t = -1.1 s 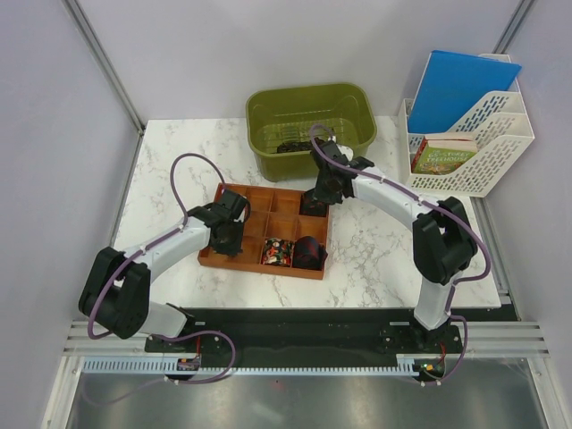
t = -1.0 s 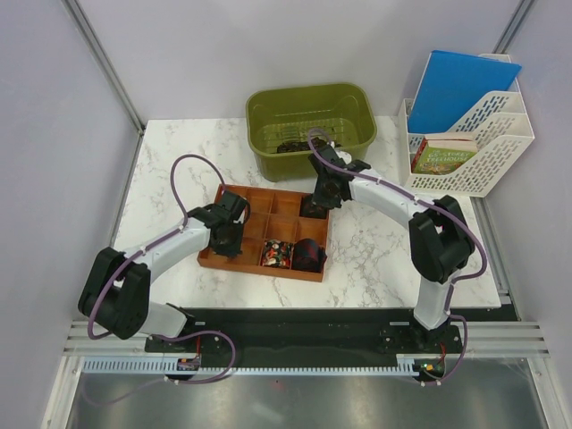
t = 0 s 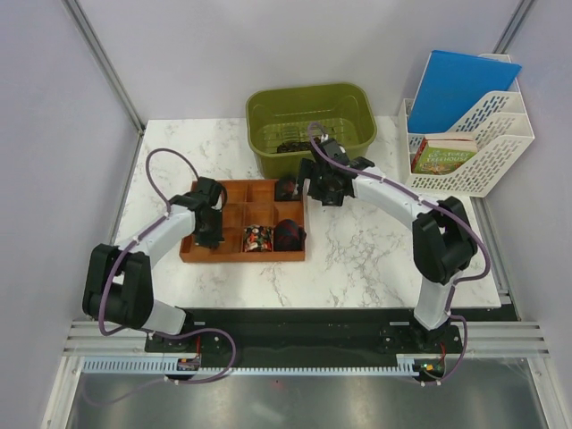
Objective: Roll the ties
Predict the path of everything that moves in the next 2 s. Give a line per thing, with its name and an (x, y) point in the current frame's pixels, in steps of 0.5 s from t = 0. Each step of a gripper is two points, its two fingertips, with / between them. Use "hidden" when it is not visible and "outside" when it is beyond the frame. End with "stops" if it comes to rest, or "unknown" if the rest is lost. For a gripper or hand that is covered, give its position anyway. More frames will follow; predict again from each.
orange compartment tray: (246, 221) (209, 216) (197, 187) (201, 158) (203, 149)
dark brown rolled tie: (287, 189) (251, 182) (233, 153) (236, 129) (239, 122)
floral rolled tie: (258, 239) (223, 232) (211, 200) (211, 170) (212, 162)
maroon and navy rolled tie: (289, 235) (253, 228) (238, 195) (237, 167) (238, 159)
robot's left gripper: (215, 246)/(215, 246) (178, 243)/(178, 243) (169, 212)/(169, 212) (176, 175)/(176, 175) (151, 144)/(179, 145)
robot's right gripper: (295, 196)/(322, 203) (300, 188)/(327, 196) (306, 182)/(332, 191) (313, 180)/(338, 188) (330, 164)/(354, 170)

